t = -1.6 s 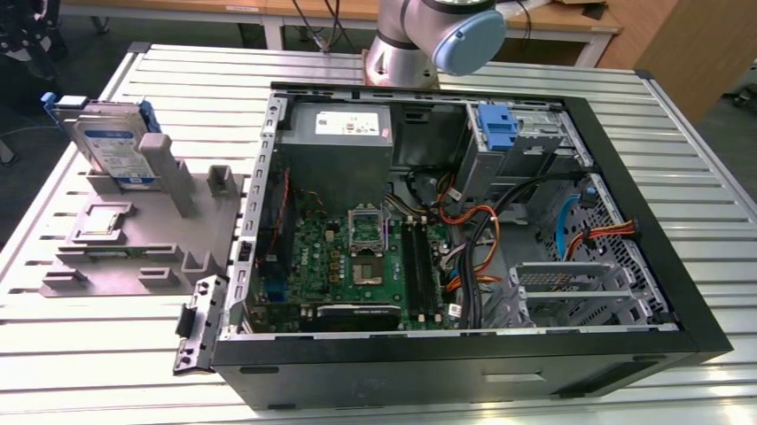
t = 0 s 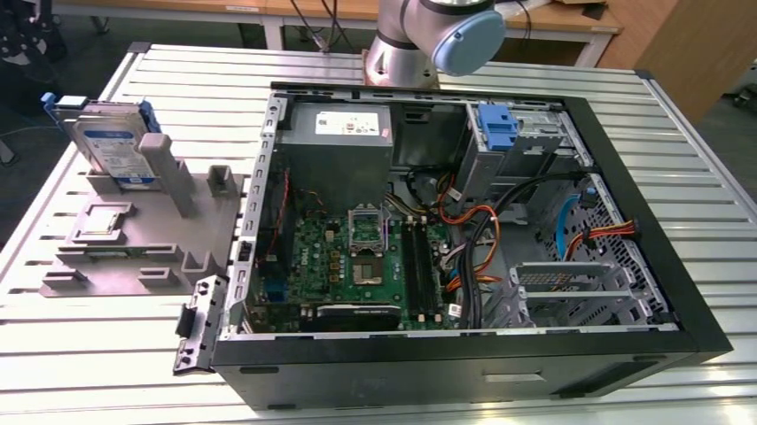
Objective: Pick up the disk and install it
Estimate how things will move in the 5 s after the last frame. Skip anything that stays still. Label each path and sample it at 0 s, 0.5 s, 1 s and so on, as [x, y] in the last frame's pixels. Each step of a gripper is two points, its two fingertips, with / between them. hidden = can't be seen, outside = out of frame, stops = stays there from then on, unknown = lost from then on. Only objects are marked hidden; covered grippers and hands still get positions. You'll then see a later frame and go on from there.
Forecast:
gripper: [47, 83]/[47, 83] [49, 84]/[49, 84] [53, 84]/[48, 90] [61, 80]/[44, 99] [68, 81]/[45, 108] [71, 85]/[49, 112] [71, 87]/[51, 114] stops

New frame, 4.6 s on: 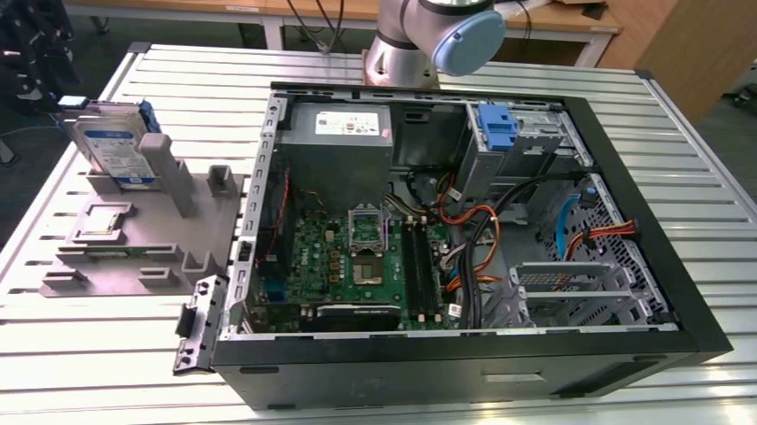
gripper: [74, 88]/[54, 115] [76, 89]/[57, 116] [76, 89]/[57, 117] [76, 90]/[57, 117] [78, 91]/[59, 118] [78, 93]/[59, 120] [78, 97]/[60, 124] [83, 102]/[65, 130] [86, 106]/[68, 133] stops

